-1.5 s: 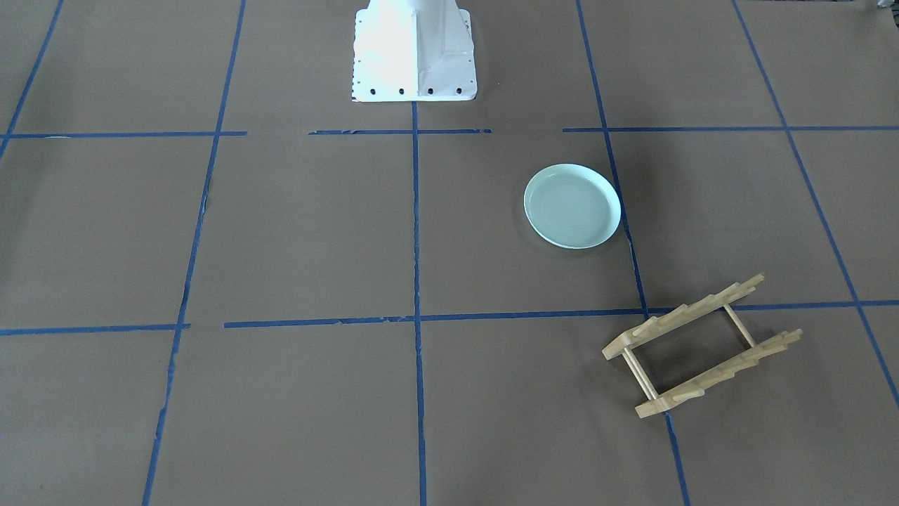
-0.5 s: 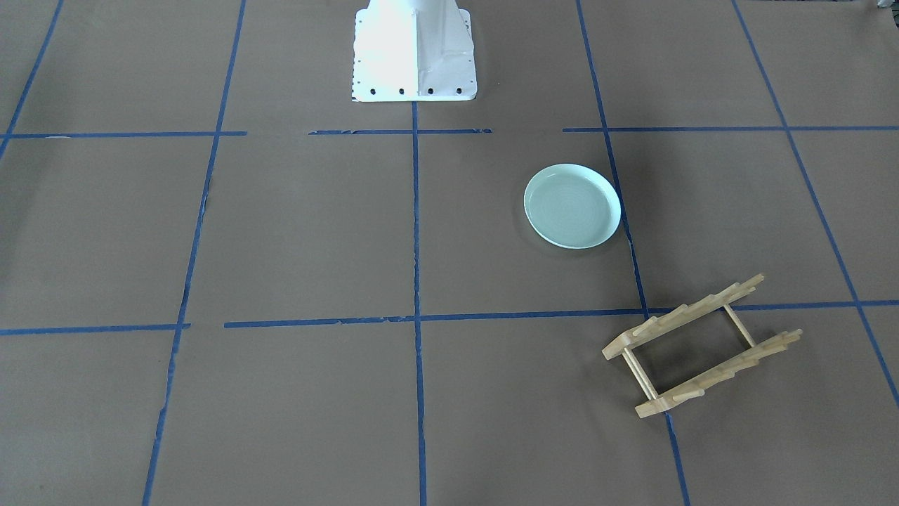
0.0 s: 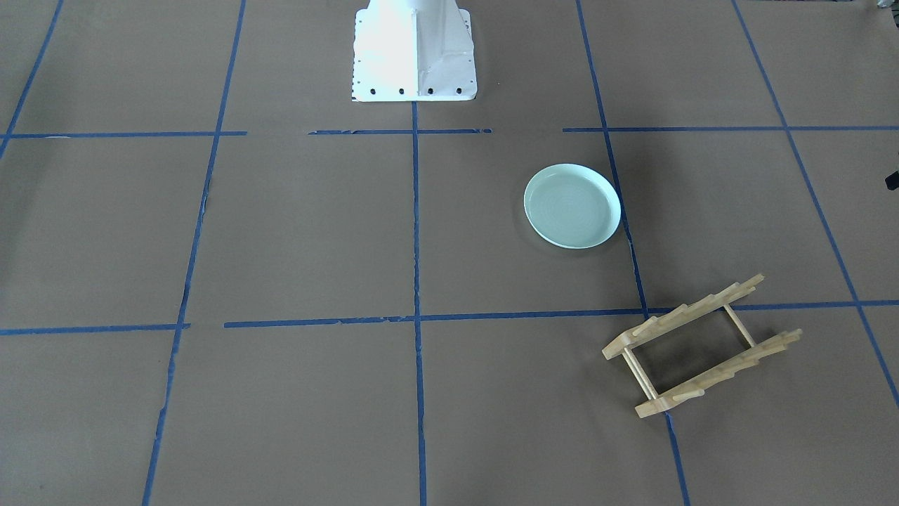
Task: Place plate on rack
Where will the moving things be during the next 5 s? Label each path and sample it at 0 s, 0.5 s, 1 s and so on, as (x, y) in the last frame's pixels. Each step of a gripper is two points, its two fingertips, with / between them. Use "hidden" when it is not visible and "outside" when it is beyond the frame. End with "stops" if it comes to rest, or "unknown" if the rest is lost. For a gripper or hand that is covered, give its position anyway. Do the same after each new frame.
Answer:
robot's left gripper: outside/(888, 187) (864, 198)/(816, 190) (727, 192)/(684, 199) (606, 198)/(564, 216) (573, 201)/(531, 216) (563, 216)/(522, 229) (556, 227)/(518, 239) (549, 230)/(522, 239) (547, 227)/(521, 236) (535, 226)/(527, 228) (529, 224)/(527, 224)

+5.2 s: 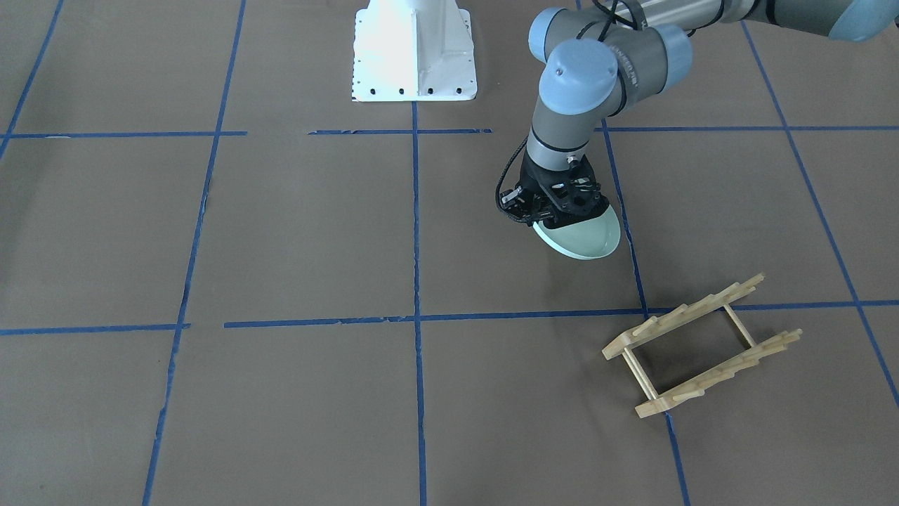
pale green plate: (575, 222) (621, 261) (668, 299) (718, 330) (758, 354) (754, 350) (742, 349) (724, 349) (712, 349) (700, 350) (695, 350)
robot's left gripper: (530, 222)/(529, 222) (574, 243)/(572, 243) (637, 275)/(635, 275) (721, 310)/(720, 309) (739, 312)/(738, 311) (741, 307)/(740, 306) (733, 311)/(732, 310) (710, 311)/(710, 310) (701, 317)/(700, 316) (681, 318)/(680, 317) (678, 320)/(677, 319)

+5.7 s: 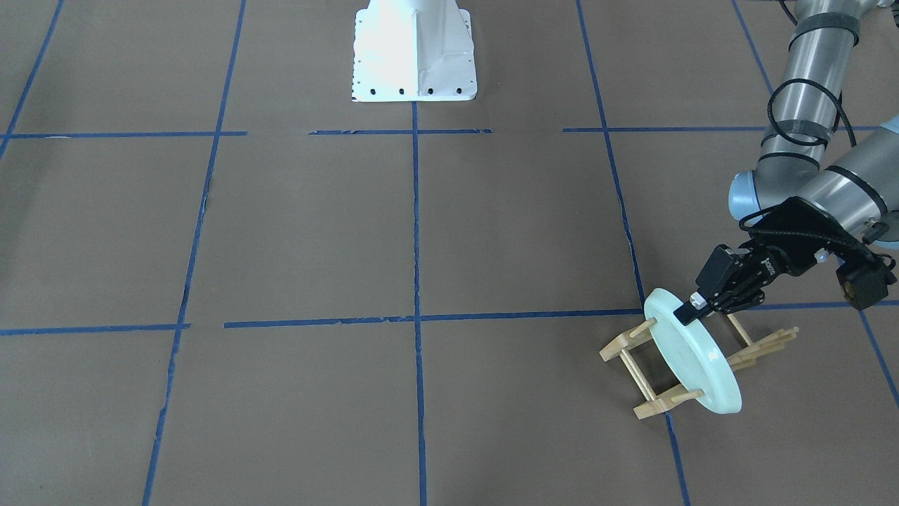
robot's left gripper: (678, 322)/(677, 321) (681, 325)/(673, 317) (713, 318)/(692, 287) (822, 303)/(798, 273) outside outside outside outside outside outside outside

